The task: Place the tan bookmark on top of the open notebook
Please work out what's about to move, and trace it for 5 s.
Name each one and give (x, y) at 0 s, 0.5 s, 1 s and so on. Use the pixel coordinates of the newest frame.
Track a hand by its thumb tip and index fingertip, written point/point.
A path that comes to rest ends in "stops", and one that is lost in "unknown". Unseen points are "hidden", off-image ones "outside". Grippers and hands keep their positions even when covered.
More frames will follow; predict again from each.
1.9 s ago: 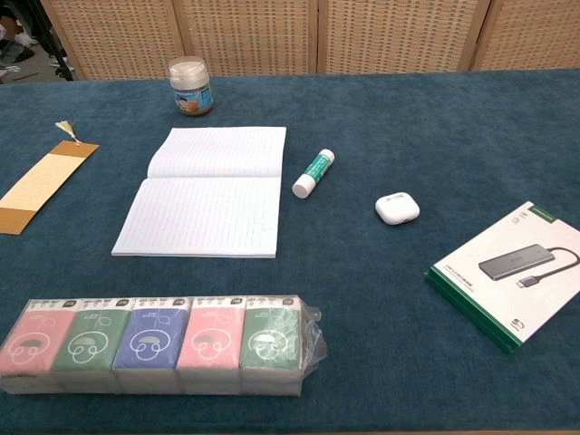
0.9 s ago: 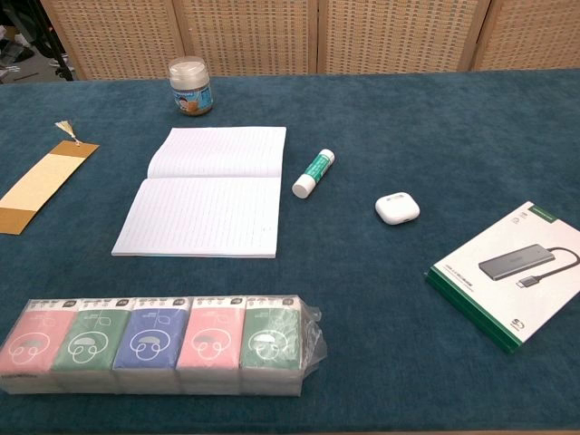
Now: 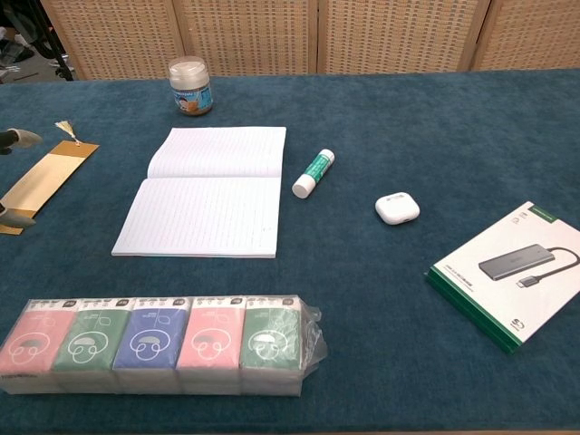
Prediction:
tan bookmark with tassel: (43, 184) (43, 184) (40, 179) (24, 173) stops
robot hand: (34, 223)/(40, 140) (39, 224)/(44, 143) (19, 227)/(19, 150) outside outside outside outside (18, 178)/(2, 120) (33, 188)/(8, 141) (27, 192)/(4, 155) (26, 194)/(4, 164)

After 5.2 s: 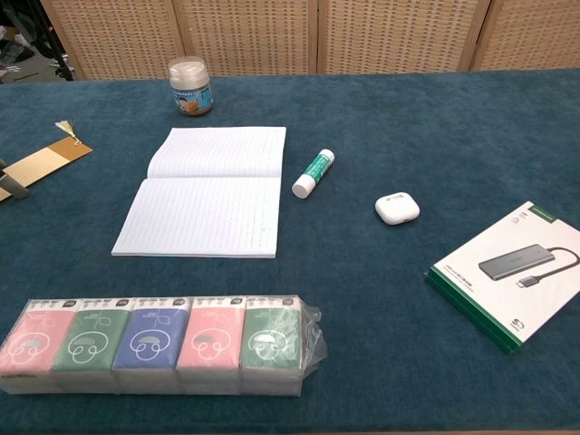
tan bookmark with tassel: (24, 173) (24, 173) (23, 173) (15, 167) (7, 128) (26, 52) (143, 19) (239, 98) (226, 152) (214, 183) (213, 188)
robot hand: (26, 195)/(5, 166) (26, 195)/(5, 166) (20, 194)/(2, 168) (8, 195)/(0, 169) outside outside (118, 51)/(127, 13) (211, 125)/(227, 76) (201, 175)/(217, 131) (190, 205)/(206, 163) (190, 212)/(204, 170)

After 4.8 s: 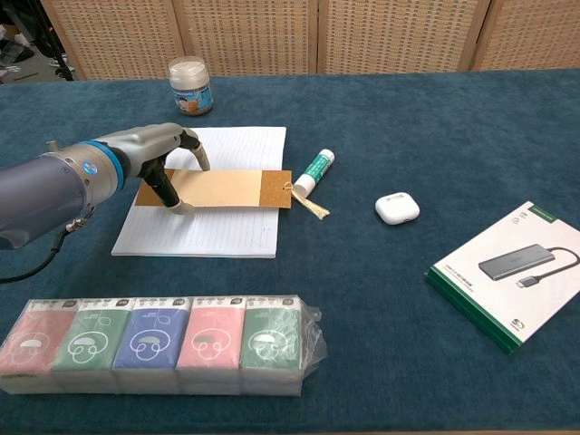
tan bookmark with tassel: (215, 188) (209, 188) (207, 189) (200, 184) stops
robot hand: (191, 211)/(207, 169) (188, 212)/(200, 170) (187, 213)/(197, 173) (179, 207)/(191, 166) (180, 211)/(193, 171) (180, 212)/(191, 172) (180, 210)/(192, 159) (182, 201)/(194, 142) (179, 202)/(203, 138) (189, 221)/(219, 156) (195, 237)/(225, 173)

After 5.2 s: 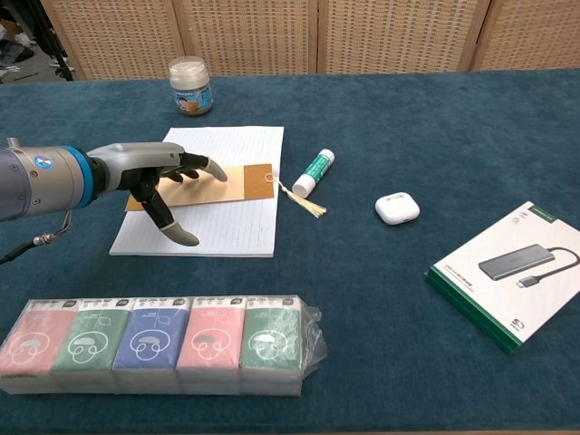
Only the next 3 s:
robot hand: (197, 243)/(226, 179) (204, 246)/(232, 185) (206, 248)/(234, 186) (204, 243)/(233, 178) (192, 218)/(221, 147) (127, 156)/(151, 64) outside

